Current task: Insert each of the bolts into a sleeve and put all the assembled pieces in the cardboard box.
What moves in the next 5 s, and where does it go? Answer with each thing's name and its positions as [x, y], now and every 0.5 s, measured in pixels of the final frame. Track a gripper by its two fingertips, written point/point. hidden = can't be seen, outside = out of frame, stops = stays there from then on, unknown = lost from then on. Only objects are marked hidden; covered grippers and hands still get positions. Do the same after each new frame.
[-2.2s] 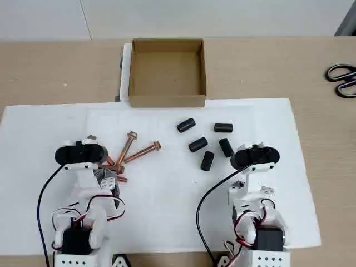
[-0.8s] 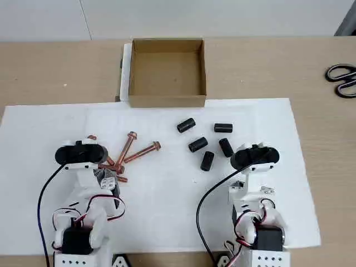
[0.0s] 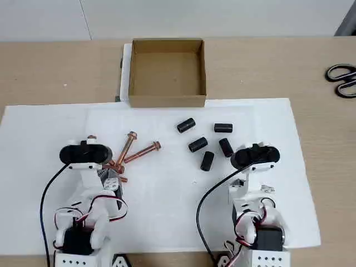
left gripper: [103, 169]/[108, 169] [88, 140]/[93, 139] [78, 125]/[83, 125] [96, 134]/[101, 134] [105, 141]/[110, 142] stops
right gripper: [244, 174]/[248, 174] [250, 151]/[255, 150] [260, 125]/[265, 126] [248, 142]/[253, 141] [234, 150]/[240, 149] [227, 142]/[237, 139] [219, 141]/[236, 137] [217, 146]/[234, 141] [217, 148]/[233, 143] [219, 148]/[232, 144] [221, 147]/[232, 143]

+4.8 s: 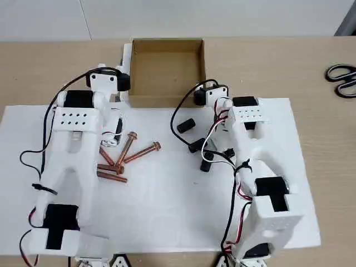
copper bolt: [126, 150] [126, 150] [126, 150] [126, 150] [126, 150] [126, 150] [126, 150] [126, 147] [126, 134] [125, 120] [126, 112]
black sleeve: [228, 149] [226, 147] [251, 146] [269, 149] [274, 151] [274, 151] [274, 151] [273, 150] [268, 146] hidden [251, 134]
left gripper: [106, 141]/[111, 141] [105, 145]/[111, 146] [115, 144]/[124, 146] [118, 144]/[131, 148] [120, 142]/[135, 146] [122, 140]/[136, 144] [123, 142]/[135, 146] [125, 141]/[132, 144] [124, 126]/[132, 128] [122, 111]/[130, 112] [120, 103]/[129, 102]
right gripper: [221, 147]/[233, 144] [220, 145]/[231, 141] [245, 143]/[256, 142] [263, 144]/[275, 145] [269, 146]/[280, 147] [269, 146]/[280, 147] [269, 146]/[280, 147] [267, 145]/[279, 146] [261, 143]/[273, 142] [258, 142]/[271, 139] [251, 139]/[263, 136]

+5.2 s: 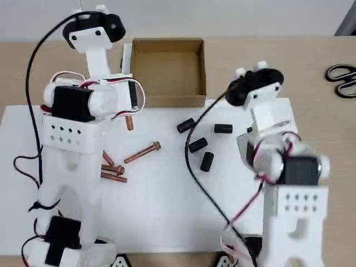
copper bolt: [127, 110] [130, 104] [133, 104] [138, 124] [150, 134] [152, 132] [155, 133] [159, 138] [162, 143] [166, 152] [170, 161]
black sleeve: [251, 134] [236, 142] hidden hidden hidden hidden hidden hidden hidden hidden hidden
left gripper: [121, 102]/[129, 100] [125, 96]/[133, 94] [129, 99]/[137, 97] [133, 118]/[142, 118] [145, 127]/[154, 129] [147, 125]/[156, 127] [150, 128]/[160, 129] [154, 133]/[163, 135] [157, 138]/[167, 140] [161, 148]/[170, 151] [164, 157]/[173, 164]
right gripper: [246, 137]/[258, 133] [221, 146]/[233, 141] [203, 151]/[214, 144] [189, 159]/[200, 151] [176, 162]/[187, 154] [172, 164]/[182, 156] [170, 166]/[180, 157] [170, 168]/[180, 159] stops

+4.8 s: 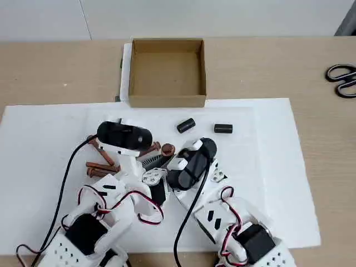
copper bolt: [168, 159] [174, 164] [173, 165] [173, 166] hidden hidden [198, 83] [195, 65] hidden hidden [195, 76]
black sleeve: hidden hidden hidden hidden hidden [213, 141] hidden hidden hidden hidden [196, 78]
left gripper: [163, 155]/[172, 158] [166, 159]/[176, 172] [157, 145]/[168, 158] [131, 139]/[139, 139] [103, 157]/[108, 156] [105, 160]/[110, 159] stops
right gripper: [168, 171]/[177, 162] [170, 170]/[179, 161] [169, 170]/[178, 161] [179, 168]/[189, 160] [204, 161]/[216, 155] [202, 126]/[214, 122] [193, 87]/[204, 83] [189, 70]/[201, 67] [188, 75]/[201, 72] [192, 76]/[208, 73] [207, 86]/[221, 85]

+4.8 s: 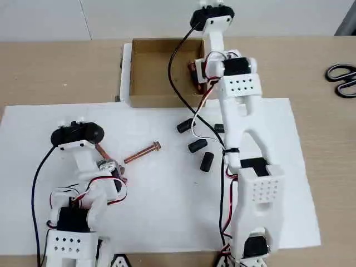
right gripper: [201, 73]/[216, 71] [216, 107]/[228, 107] [211, 122]/[223, 119] [207, 136]/[219, 132] [203, 149]/[214, 142] [200, 155]/[213, 148] [195, 158]/[209, 150] [192, 157]/[207, 150] [192, 157]/[207, 150] stops

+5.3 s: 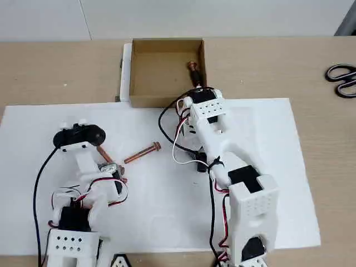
black sleeve: [202, 162] [202, 162] [201, 162] [201, 162] [201, 162] [201, 162] [202, 162] [206, 157] [213, 149] [231, 154] [259, 175]
left gripper: [106, 163]/[111, 162] [106, 163]/[111, 162] [106, 163]/[111, 162] [106, 163]/[111, 162] [106, 163]/[111, 162] [106, 163]/[111, 162] [106, 163]/[111, 162] [105, 159]/[110, 158] [103, 153]/[108, 152] [100, 143]/[105, 142] [102, 123]/[108, 122]
right gripper: [191, 159]/[207, 152] [190, 161]/[205, 154] [192, 169]/[206, 157] [194, 170]/[204, 158] [194, 169]/[203, 158] [195, 169]/[203, 158] [195, 168]/[202, 157] [200, 163]/[207, 151] [208, 154]/[214, 143] [226, 157]/[231, 147] [252, 178]/[259, 168]

